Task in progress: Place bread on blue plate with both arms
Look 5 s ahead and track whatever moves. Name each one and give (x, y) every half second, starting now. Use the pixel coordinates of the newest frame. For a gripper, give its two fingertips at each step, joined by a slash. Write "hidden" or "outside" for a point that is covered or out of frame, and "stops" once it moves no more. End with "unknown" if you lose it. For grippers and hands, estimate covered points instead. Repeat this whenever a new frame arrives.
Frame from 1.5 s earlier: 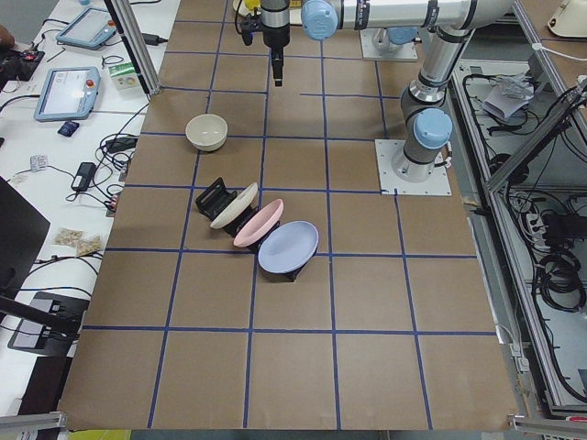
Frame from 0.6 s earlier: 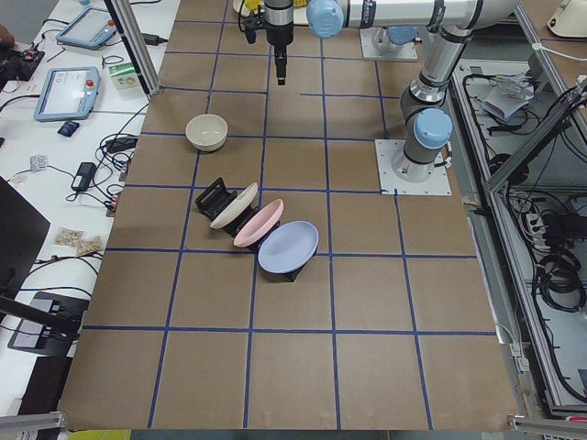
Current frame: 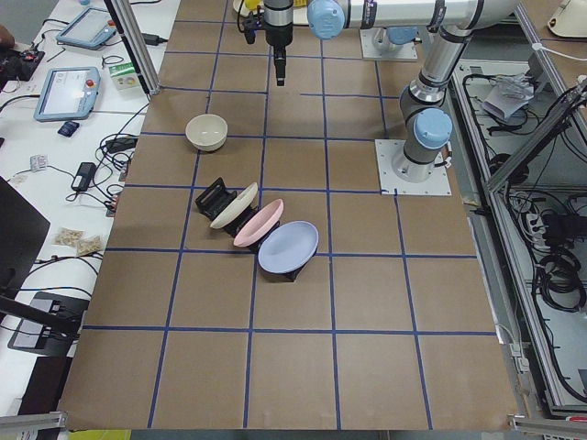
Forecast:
robot's left gripper: (281, 86)/(280, 68) (278, 93)/(276, 75) (273, 110)/(267, 90) (273, 148)/(265, 125) (286, 214)/(279, 185) (282, 249)/(274, 219) (284, 268)/(276, 238) (287, 277)/(280, 248) (290, 280)/(282, 251) (292, 278)/(284, 252) (292, 272)/(287, 256)
robot's right gripper: outside outside outside outside outside (302, 2)/outside (299, 4)/outside (298, 7)/outside (297, 9)/(293, 0) (296, 8)/(293, 3) (293, 4)/(292, 2)

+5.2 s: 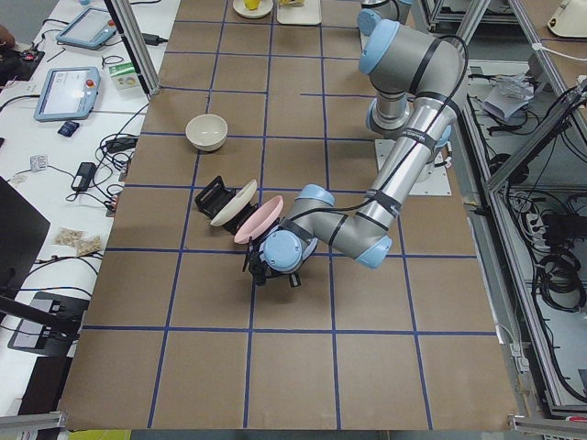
blue plate: (289, 245) (293, 247) (297, 237) (300, 219) (303, 201) (275, 140) (250, 86) (250, 79) (257, 77) (264, 81) (269, 86)
yellow ridged bread: (292, 0) hidden hidden hidden hidden hidden hidden hidden hidden hidden (285, 16)
robot's left gripper: (293, 269)/(290, 262) (295, 270)/(295, 270) (298, 274)/(298, 274) (311, 265)/(311, 265) (302, 221)/(302, 221) (259, 148)/(259, 148) (244, 91)/(244, 91) (248, 91)/(248, 91) (259, 90)/(259, 90) (265, 93)/(265, 93) (265, 100)/(265, 96)
robot's right gripper: (293, 3)/(292, 2) (294, 3)/(293, 2) (295, 1)/outside outside outside outside outside outside outside (292, 4)/(292, 3) (287, 24)/(287, 23)

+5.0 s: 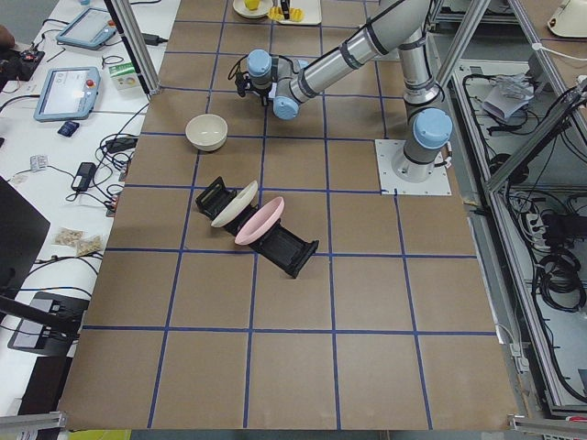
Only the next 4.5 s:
yellow ridged bread: (285, 14) (278, 37) (271, 59) (271, 70) (271, 79) (271, 83) stops
robot's left gripper: (265, 99)/(265, 97) (257, 102)/(255, 81) (242, 104)/(240, 83) (251, 100)/(250, 81) (270, 86)/(269, 68) (273, 86)/(271, 68) stops
robot's right gripper: (287, 22)/(288, 21) (282, 40)/(283, 39) (272, 66)/(273, 65) (272, 80)/(273, 79) (273, 86)/(275, 79) (268, 76)/(271, 66) (269, 27)/(271, 16) outside stops

